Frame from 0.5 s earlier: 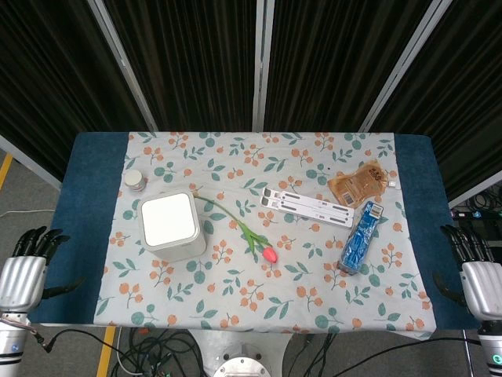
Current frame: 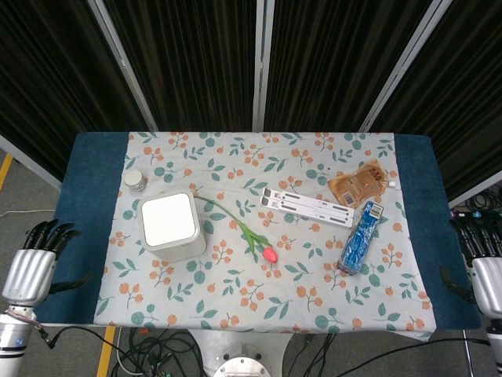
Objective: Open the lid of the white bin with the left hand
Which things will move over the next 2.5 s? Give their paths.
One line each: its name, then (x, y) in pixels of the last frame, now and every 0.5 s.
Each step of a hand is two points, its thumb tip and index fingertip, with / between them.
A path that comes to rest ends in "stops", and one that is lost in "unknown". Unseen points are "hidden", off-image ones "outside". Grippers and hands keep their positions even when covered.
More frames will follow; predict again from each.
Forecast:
left hand: (92, 275)/(80, 232) (150, 276)/(159, 232) (166, 274)/(177, 232) (169, 273)/(178, 231) (127, 243)/(120, 196) (80, 262)/(60, 224)
right hand: (441, 268)/(451, 221) (445, 260)/(453, 214) (442, 261)/(453, 215) (445, 262)/(454, 216) (445, 262)/(454, 216) (435, 269)/(441, 223)

